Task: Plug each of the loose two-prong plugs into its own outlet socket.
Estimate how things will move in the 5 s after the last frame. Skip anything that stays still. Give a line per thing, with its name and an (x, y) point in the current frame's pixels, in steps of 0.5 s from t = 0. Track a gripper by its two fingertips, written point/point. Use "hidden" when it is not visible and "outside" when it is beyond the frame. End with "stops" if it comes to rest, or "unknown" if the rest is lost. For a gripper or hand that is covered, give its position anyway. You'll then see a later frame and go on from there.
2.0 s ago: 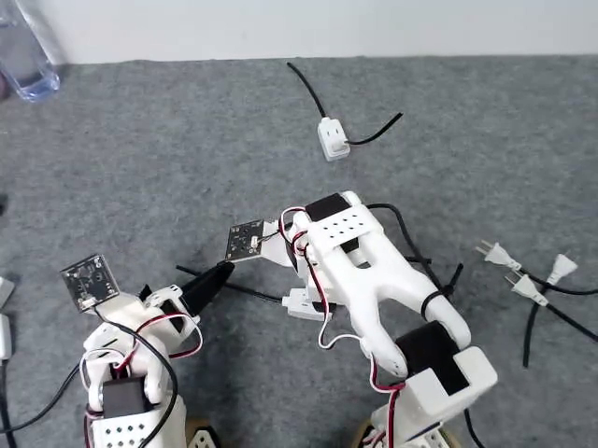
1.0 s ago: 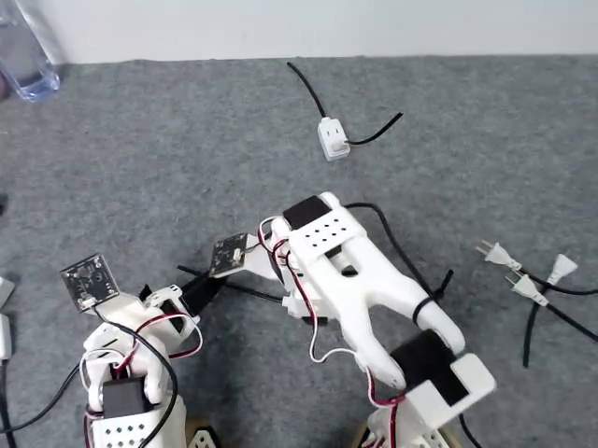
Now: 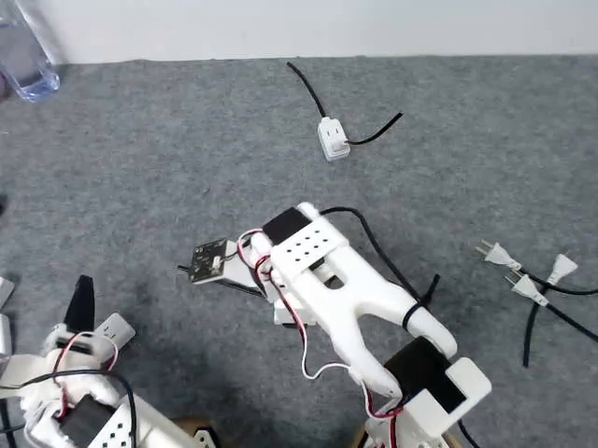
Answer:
left gripper: (91, 277)/(83, 275) (95, 281)/(87, 279) (99, 285)/(91, 283) stops
right gripper: (294, 326)/(305, 291) (300, 327)/(309, 294) (305, 329)/(313, 297) (307, 315)/(318, 286) (307, 243)/(328, 224) (319, 190)/(344, 180) (329, 175)/(355, 166) (329, 176)/(355, 165) (328, 177)/(353, 166) (330, 178)/(356, 166) (332, 182)/(362, 166)

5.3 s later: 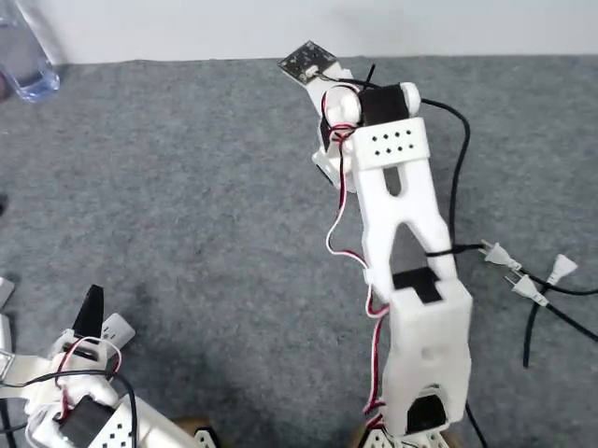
left gripper: (101, 287)/(93, 285) (101, 287)/(93, 285) (101, 287)/(93, 285) (101, 287)/(93, 285) (101, 287)/(93, 285) (98, 282)/(91, 279) (95, 276)/(89, 273) (75, 251)/(69, 247) (73, 311)/(65, 303) (97, 369)/(83, 355) (142, 385)/(119, 367)
right gripper: (334, 185)/(366, 165) (355, 232)/(385, 214) (376, 280)/(404, 262) (391, 313)/(415, 298) (402, 338)/(422, 326) (399, 343)/(418, 331) (397, 347)/(413, 337) stops

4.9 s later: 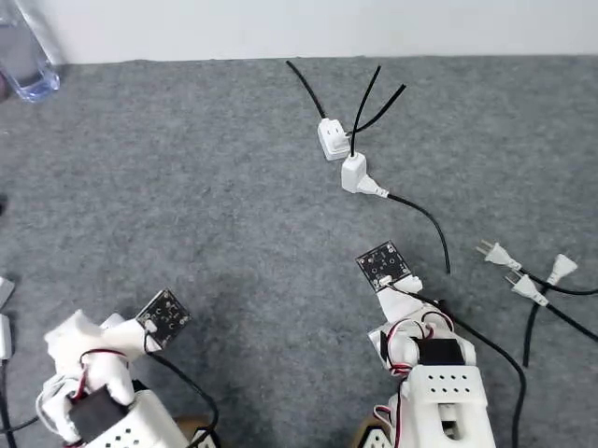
left gripper: (142, 387)/(120, 370) (142, 376)/(117, 357) (145, 376)/(118, 357) (146, 393)/(121, 371) (151, 386)/(117, 360) (167, 368)/(111, 335) (158, 342)/(86, 307) (148, 328)/(88, 301) (148, 347)/(93, 317) (144, 354)/(95, 325) (137, 354)/(94, 326)

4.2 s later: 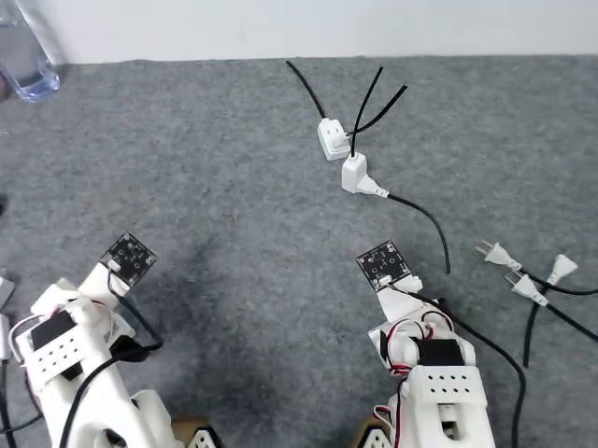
left gripper: (148, 354)/(95, 324) (141, 354)/(94, 325) (134, 354)/(93, 326) (129, 356)/(93, 327) (126, 361)/(93, 327) (124, 365)/(93, 327) (123, 367)/(93, 327) (121, 368)/(92, 328) (119, 371)/(92, 329) (111, 359)/(90, 329) (109, 358)/(91, 328)

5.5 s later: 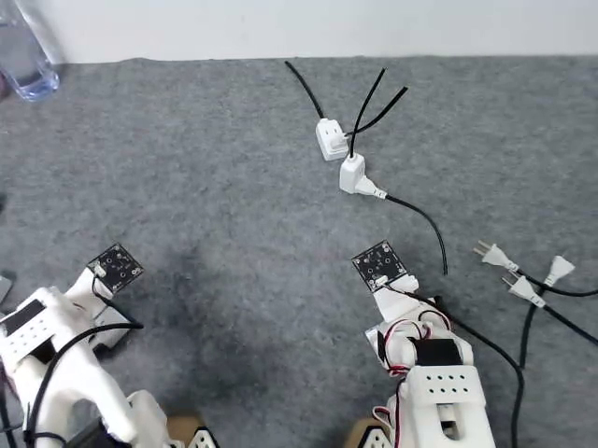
white outlet socket with black cord: (107, 332) (101, 332) (101, 332) (103, 336) (108, 321) (124, 301) (176, 281) (224, 298) (240, 313) (245, 319) (245, 319)
left gripper: (106, 353)/(89, 323) (108, 352)/(90, 322) (109, 351)/(91, 322) (110, 354)/(92, 325) (108, 343)/(92, 314) (123, 319)/(111, 288) (183, 297)/(179, 266) (223, 313)/(223, 283) (240, 328)/(239, 298) (246, 334)/(242, 304) (252, 336)/(241, 305)
right gripper: (394, 347)/(410, 337) (394, 347)/(410, 337) (394, 347)/(410, 337) (394, 347)/(410, 337) (394, 347)/(410, 337) (394, 347)/(410, 337) (395, 347)/(411, 337) (399, 346)/(415, 337) (406, 343)/(422, 335) stops

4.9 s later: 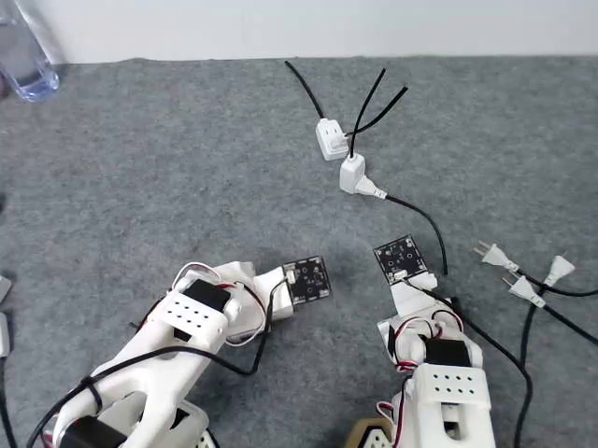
white outlet socket with black cord: (245, 319) (246, 319) (248, 319) (249, 319) (252, 314) (259, 306) (263, 300) (263, 290) (262, 280) stops
left gripper: (249, 333)/(240, 305) (260, 350)/(242, 305) (271, 366)/(245, 304) (271, 372)/(244, 304) (270, 362)/(246, 300) (272, 346)/(252, 292) (274, 333)/(252, 283) (268, 306)/(249, 262) (271, 288)/(249, 246) (267, 280)/(238, 236) (254, 256)/(202, 224)

